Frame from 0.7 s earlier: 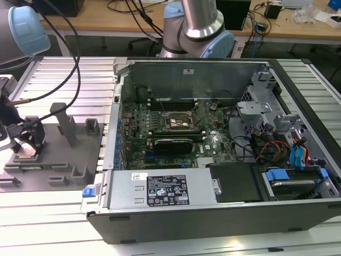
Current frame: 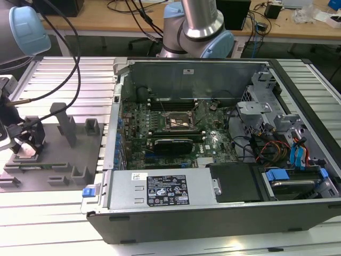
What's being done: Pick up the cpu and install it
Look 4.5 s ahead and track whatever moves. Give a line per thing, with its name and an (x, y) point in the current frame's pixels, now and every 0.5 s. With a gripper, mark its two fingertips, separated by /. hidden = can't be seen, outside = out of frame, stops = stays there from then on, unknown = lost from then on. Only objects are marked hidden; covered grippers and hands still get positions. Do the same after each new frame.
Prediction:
silver square CPU: (26, 151) (26, 151) (26, 151) (26, 151) (26, 151) (25, 149) (23, 146) (21, 143) (19, 140) (18, 137)
gripper: (43, 152)/(24, 153) (43, 151)/(24, 152) (43, 151)/(24, 152) (43, 151)/(24, 152) (42, 152)/(25, 152) (42, 151)/(24, 152) (39, 148)/(21, 148) (37, 145)/(19, 146) (35, 142)/(17, 143) (33, 139)/(14, 140)

